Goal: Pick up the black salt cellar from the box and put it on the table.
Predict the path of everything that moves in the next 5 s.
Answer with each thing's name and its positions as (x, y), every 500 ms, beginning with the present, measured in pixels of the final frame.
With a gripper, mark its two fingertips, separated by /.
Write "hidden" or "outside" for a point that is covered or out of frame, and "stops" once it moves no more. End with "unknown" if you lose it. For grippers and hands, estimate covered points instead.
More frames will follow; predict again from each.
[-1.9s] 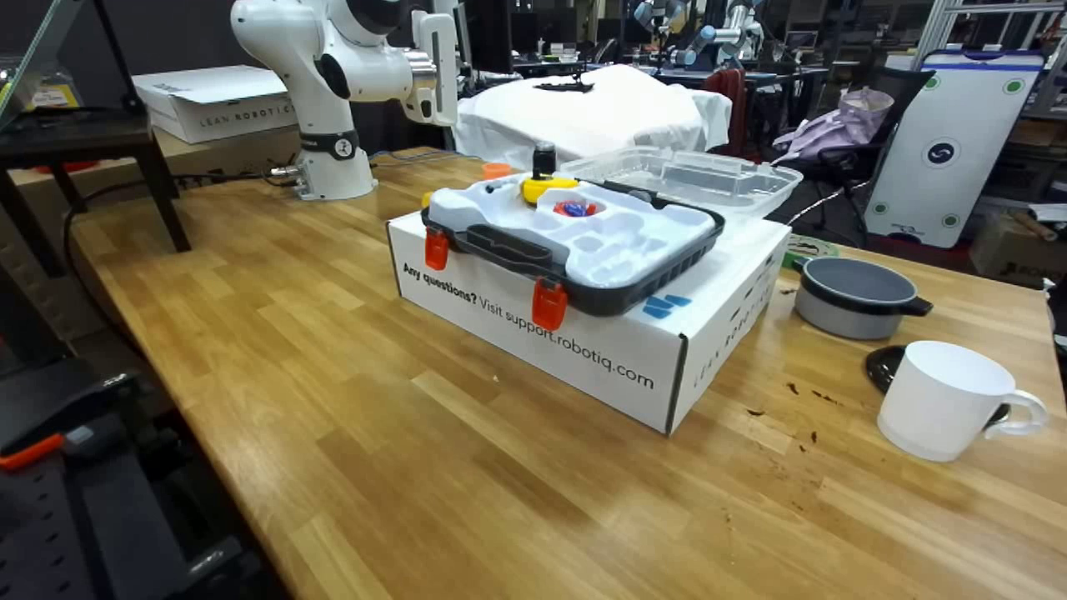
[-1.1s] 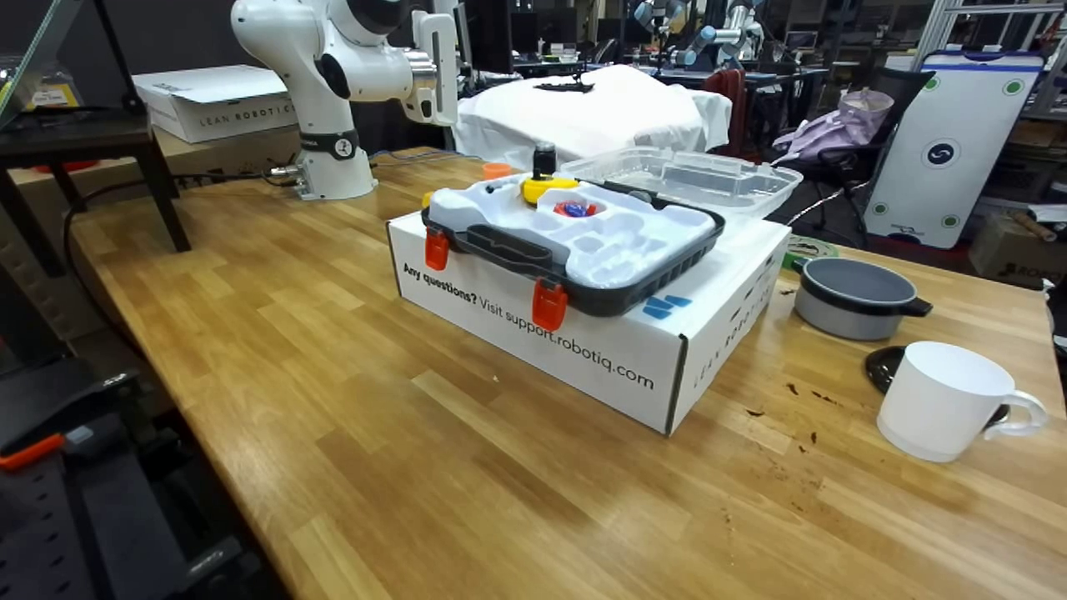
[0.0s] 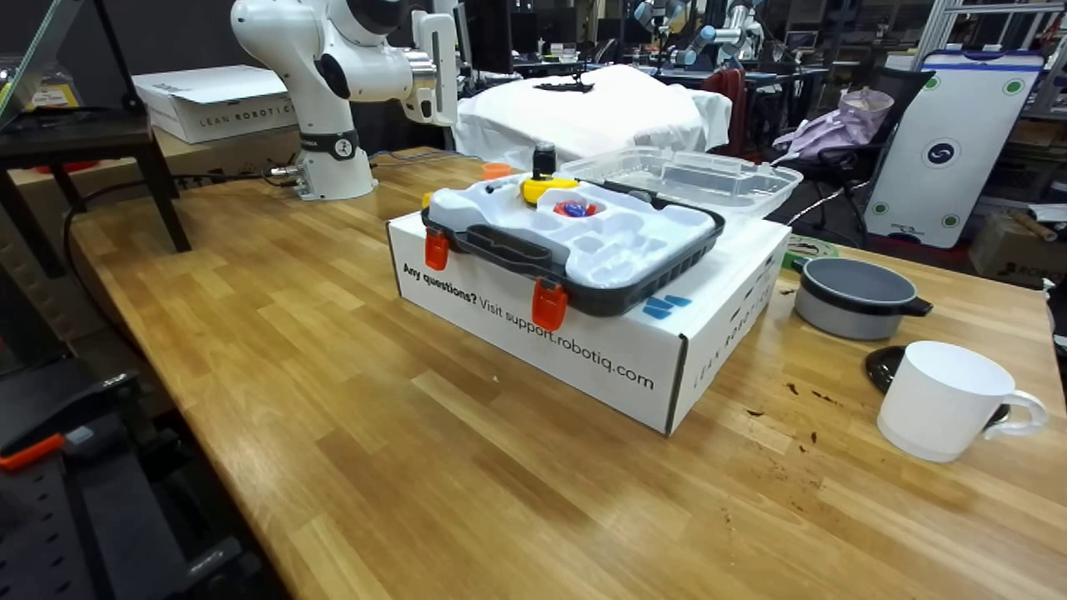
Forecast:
gripper: outside outside outside outside outside outside (464, 26)/(414, 28) (471, 30)/(422, 31) (477, 35)/(428, 37) (513, 69)/(468, 70) (540, 85)/(499, 85)

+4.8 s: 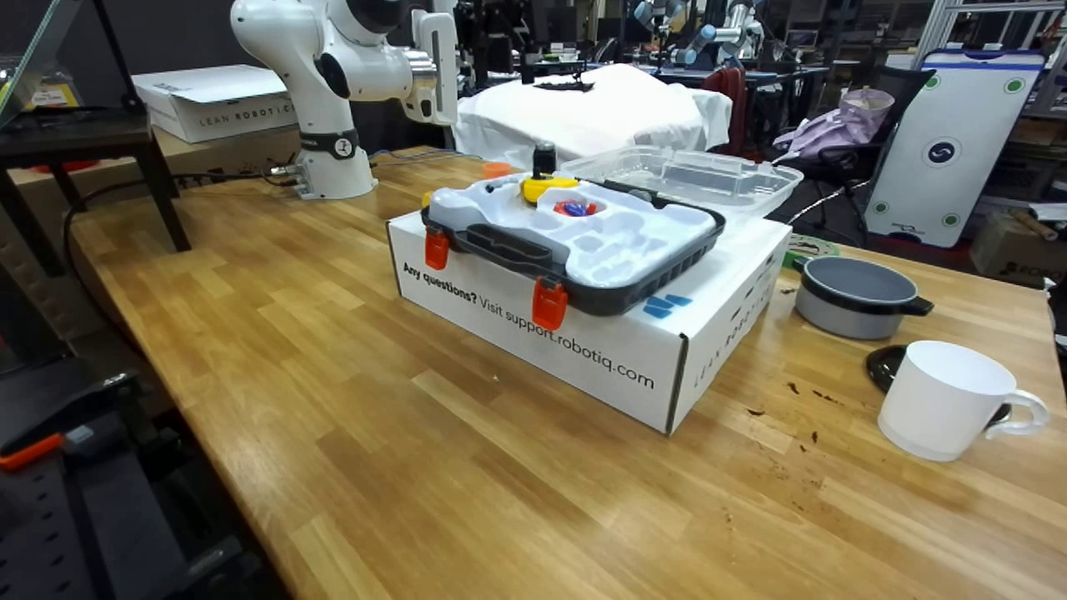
gripper: (528, 84)/(485, 84) (546, 90)/(505, 91) (551, 105)/(511, 105) (549, 131)/(511, 129) (552, 139)/(515, 136) (552, 141)/(514, 138) (554, 149)/(518, 145) (555, 160)/(521, 154) (561, 159)/(528, 153) (562, 160)/(530, 153) (551, 167)/(530, 162)

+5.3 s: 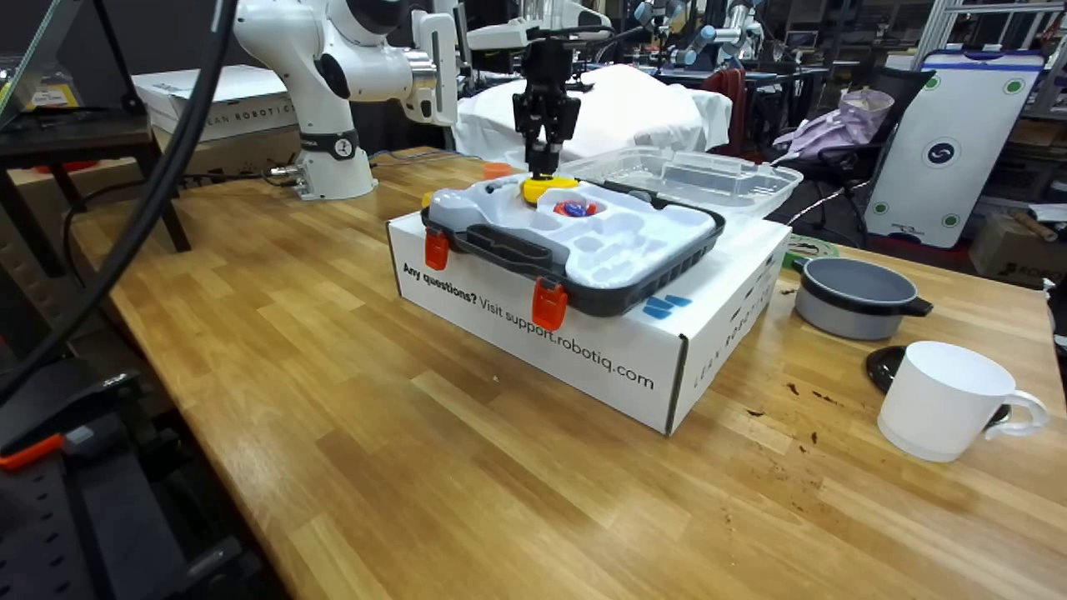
black salt cellar: (544, 162) (544, 156) (544, 150) (523, 139) (500, 131) (465, 135) (445, 143) (433, 147) (424, 161) (407, 186) (405, 193)
gripper: (552, 168)/(532, 163) (553, 165)/(539, 161) (549, 148)/(535, 145) (529, 126)/(515, 123) (508, 130)/(494, 128) (469, 134)/(456, 129) (444, 141)/(431, 136) (439, 145)/(426, 140) (433, 160)/(421, 155) (411, 193)/(398, 187) (410, 197)/(397, 191)

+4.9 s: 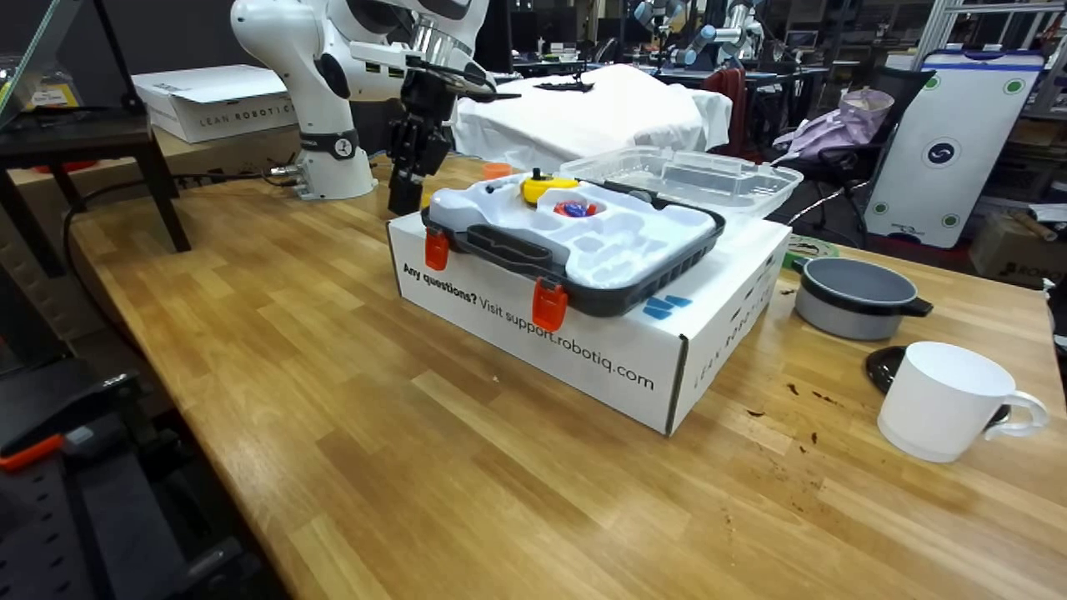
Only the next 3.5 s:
black salt cellar: (405, 193) (403, 196) (397, 216) (393, 240) stops
gripper: (410, 197)/(397, 191) (409, 198)/(397, 192) (400, 219)/(388, 213) (400, 243)/(389, 236) (408, 237)/(387, 224) (416, 200)/(388, 183) (393, 144)/(365, 125) (328, 126)/(306, 101)

